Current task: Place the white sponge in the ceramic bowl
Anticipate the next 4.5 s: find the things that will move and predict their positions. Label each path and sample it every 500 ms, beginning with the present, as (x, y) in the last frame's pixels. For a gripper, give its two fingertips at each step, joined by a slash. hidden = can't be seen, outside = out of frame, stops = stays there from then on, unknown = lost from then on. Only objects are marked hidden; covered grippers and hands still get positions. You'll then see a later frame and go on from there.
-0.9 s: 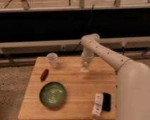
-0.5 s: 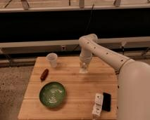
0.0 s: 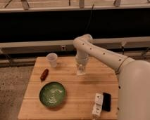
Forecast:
white sponge: (81, 73) (77, 75) (72, 80) (68, 84) (64, 88) (61, 89) (61, 90) (60, 90) (60, 91) (57, 91)
robot's right gripper: (81, 72)/(80, 72) (76, 74)/(76, 74) (72, 78)/(71, 78) (67, 82)/(66, 82) (62, 86)/(61, 86) (60, 87)/(59, 87) (59, 88)/(58, 88) (59, 88)/(56, 89) (62, 88)/(54, 90) (64, 87)/(51, 90)

